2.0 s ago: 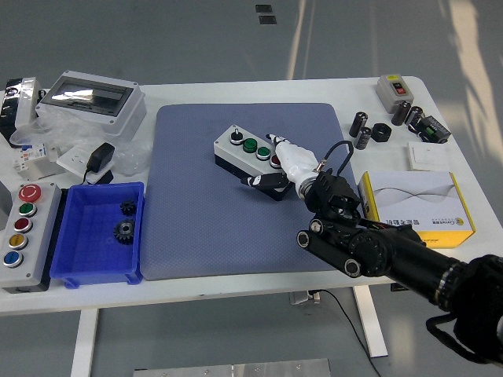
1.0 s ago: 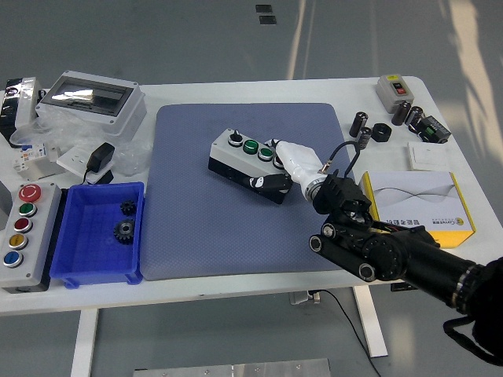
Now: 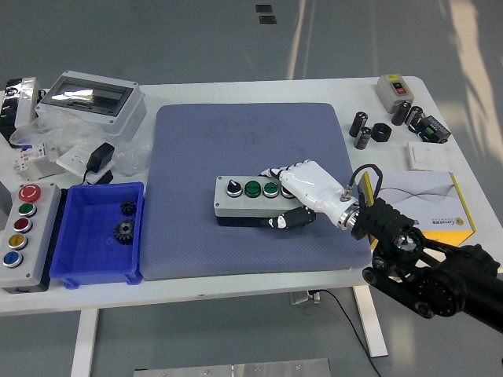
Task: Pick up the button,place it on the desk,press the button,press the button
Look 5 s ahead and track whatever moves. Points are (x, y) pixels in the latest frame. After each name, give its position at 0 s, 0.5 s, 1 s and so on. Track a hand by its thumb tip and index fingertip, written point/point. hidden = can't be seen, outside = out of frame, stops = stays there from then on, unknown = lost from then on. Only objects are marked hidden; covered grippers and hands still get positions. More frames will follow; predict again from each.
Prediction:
grey four-button control box: (261, 202) (267, 202) (271, 201) (272, 200) (272, 200) (272, 200) (275, 203) stops
white and black robot hand: (260, 222)/(259, 174) (265, 222)/(267, 176) (271, 221)/(267, 175) (274, 219)/(266, 173) (276, 217)/(266, 171) (276, 212)/(267, 164) (280, 202)/(269, 158) (317, 199)/(306, 157) (329, 208)/(310, 170) (312, 194)/(291, 185) (304, 197)/(285, 189)

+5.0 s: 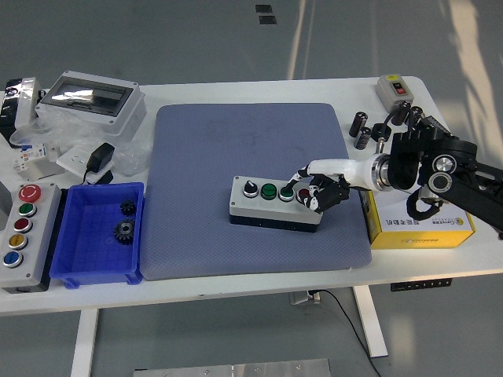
white and black robot hand: (304, 197)/(285, 189) (296, 192)/(274, 185) (316, 146)/(299, 134) (381, 97)/(376, 66) (424, 109)/(427, 78) (436, 109)/(427, 83) (426, 111)/(410, 93) (451, 94)/(424, 92) (461, 88)/(434, 86) (464, 89)/(435, 86) (472, 86)/(442, 84)

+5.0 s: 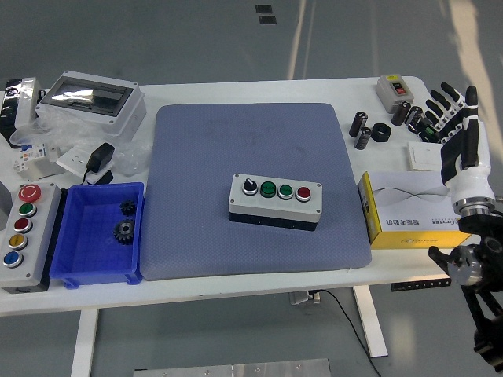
grey four-button control box: (275, 202) (275, 202) (275, 202) (273, 190) (269, 171) stops
white and black robot hand: (472, 86)/(442, 84) (472, 89)/(443, 87) (469, 90)/(442, 88) (452, 98)/(444, 93) (412, 106)/(430, 96) (352, 117)/(378, 93) (294, 146)/(318, 96) (262, 164)/(283, 106) (249, 178)/(271, 124) (248, 189)/(269, 139) (251, 190)/(274, 142)
human hand on the left: outside outside (186, 37)/(193, 51) (260, 155)/(254, 187) (195, 93)/(182, 113) (94, 23)/(90, 27) outside outside outside outside outside

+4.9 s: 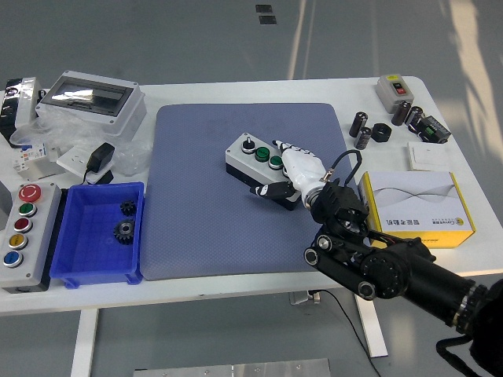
grey four-button control box: (269, 171) (269, 172) (265, 175) (253, 183) (254, 195) (261, 199) (266, 197) stops
white and black robot hand: (250, 189)/(273, 141) (255, 193)/(279, 145) (253, 192)/(275, 150) (249, 202)/(256, 158) (254, 217)/(251, 169) (261, 219)/(260, 172) (265, 215)/(265, 170) (272, 212)/(264, 169) (268, 200)/(264, 163) (297, 164)/(301, 123) (282, 193)/(276, 161)

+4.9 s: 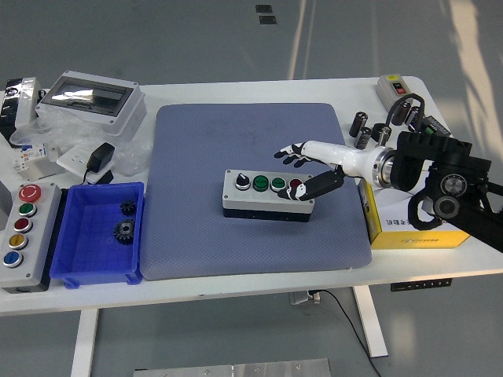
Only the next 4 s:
white and black robot hand: (278, 194)/(274, 156) (295, 189)/(281, 182) (293, 191)/(279, 186) (290, 175)/(274, 169) (311, 128)/(297, 113) (360, 130)/(365, 100) (409, 133)/(420, 100) (439, 121)/(434, 98) (449, 119)/(439, 97)

